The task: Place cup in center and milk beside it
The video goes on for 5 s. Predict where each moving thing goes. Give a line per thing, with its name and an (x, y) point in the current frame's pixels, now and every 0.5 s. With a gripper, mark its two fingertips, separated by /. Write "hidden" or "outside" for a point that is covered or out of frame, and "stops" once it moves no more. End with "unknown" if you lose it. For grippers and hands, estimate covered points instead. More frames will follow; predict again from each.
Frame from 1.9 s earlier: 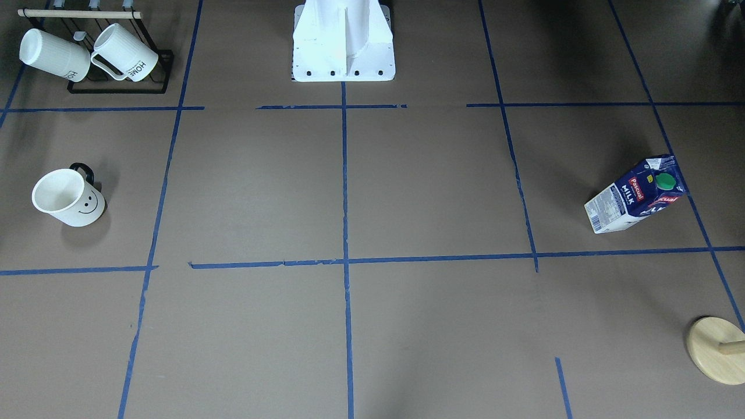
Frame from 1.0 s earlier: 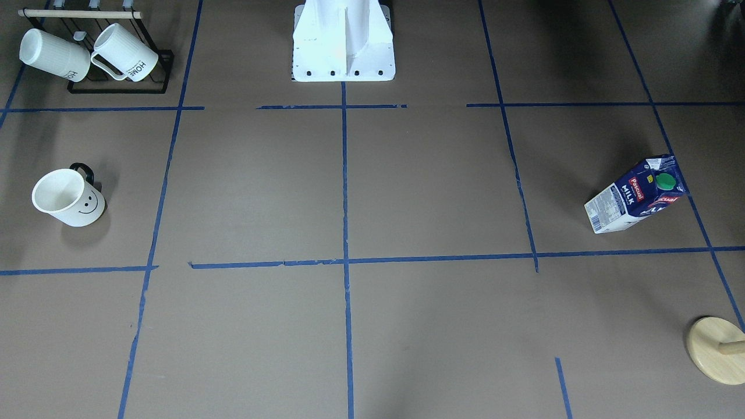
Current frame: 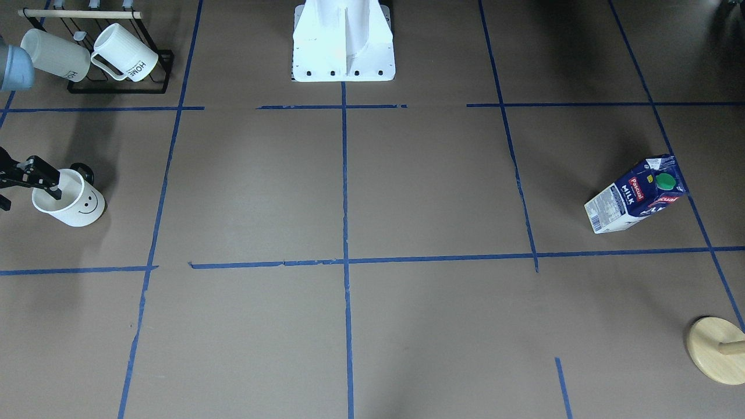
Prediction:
white smiley mug with black handle: (71, 197) (71, 197) (90, 202) (128, 208) (222, 218) (315, 227) (323, 227) (330, 228) stops
robot's right gripper: (59, 197)/(12, 207) (64, 197)/(25, 205) (59, 203)/(53, 204) (106, 221)/(104, 221) (226, 229)/(224, 230) (293, 230)/(291, 230) (318, 228)/(315, 228) (311, 240)/(273, 238) (189, 249)/(134, 251) (9, 227)/outside outside

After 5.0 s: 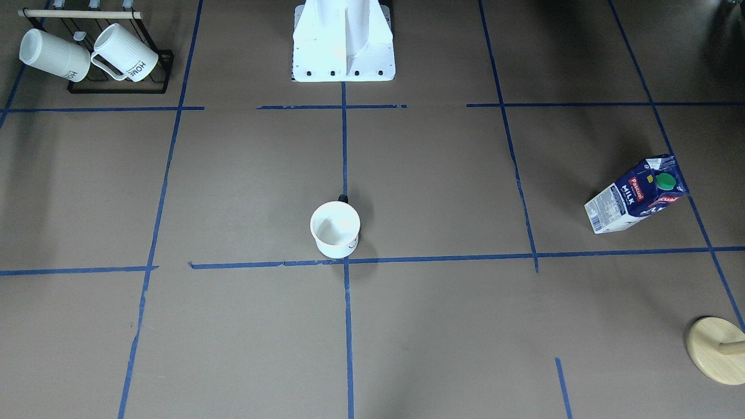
blue and white milk carton: (634, 196) (634, 196) (634, 196) (632, 197) (628, 200) (541, 201) (438, 201) (408, 204) (388, 207) (376, 208) (376, 208)
robot's left gripper: outside (738, 169)/(697, 169) (700, 177)/(659, 179) (678, 182)/(636, 184) (659, 189)/(633, 189) (617, 199)/(595, 200) (459, 190)/(438, 191) (393, 194)/(372, 195) (388, 203)/(367, 204) (396, 200)/(357, 202) (433, 212)/(382, 214)

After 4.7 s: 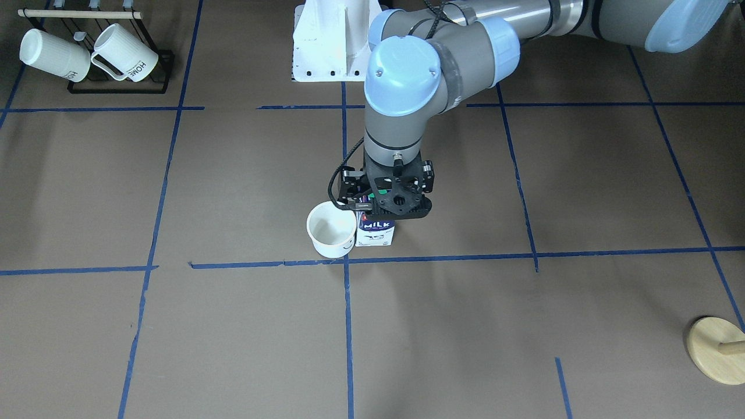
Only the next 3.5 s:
robot's left gripper: (406, 202)/(358, 205) (481, 219)/(428, 218) (643, 223)/(590, 213) outside/(736, 167) outside outside stops

